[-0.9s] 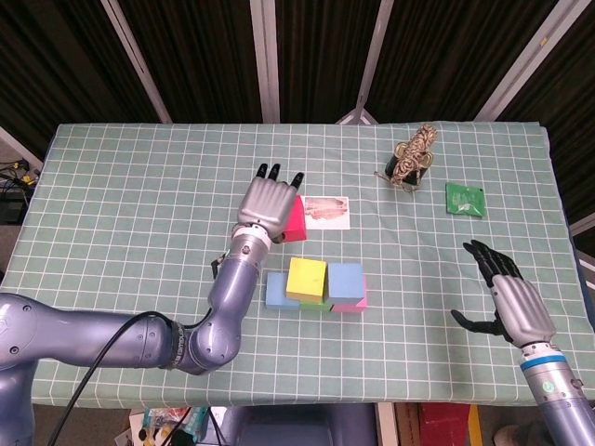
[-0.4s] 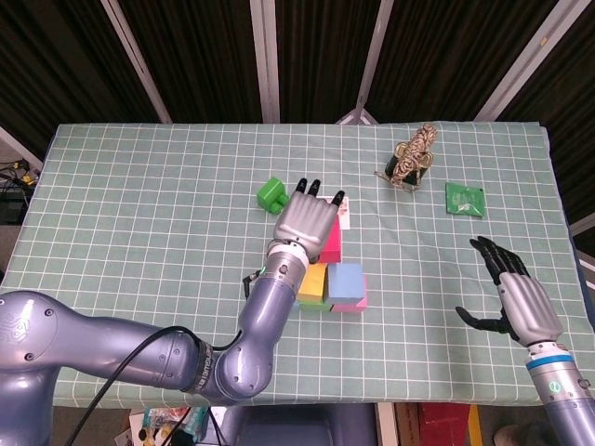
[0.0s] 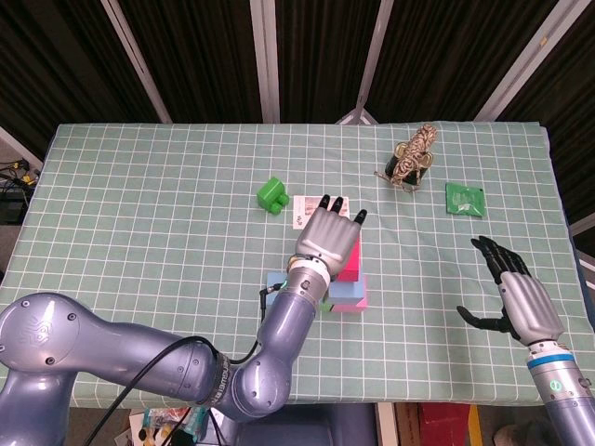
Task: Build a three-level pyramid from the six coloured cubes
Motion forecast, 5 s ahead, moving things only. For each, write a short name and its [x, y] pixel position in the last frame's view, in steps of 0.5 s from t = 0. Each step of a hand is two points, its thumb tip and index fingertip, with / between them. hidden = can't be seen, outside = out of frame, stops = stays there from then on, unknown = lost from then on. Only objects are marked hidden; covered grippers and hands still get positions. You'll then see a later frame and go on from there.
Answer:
red cube: [339, 257] [335, 268] [330, 270] stops
left robot hand: [332, 278]/[364, 211] [329, 288]/[361, 223] [324, 289]/[357, 224] [324, 290]/[356, 226] [325, 292]/[358, 227] [326, 292]/[359, 228] [326, 292]/[359, 229] [327, 292]/[361, 230] [328, 291]/[363, 227] [333, 286]/[368, 215] [304, 247]/[336, 169]

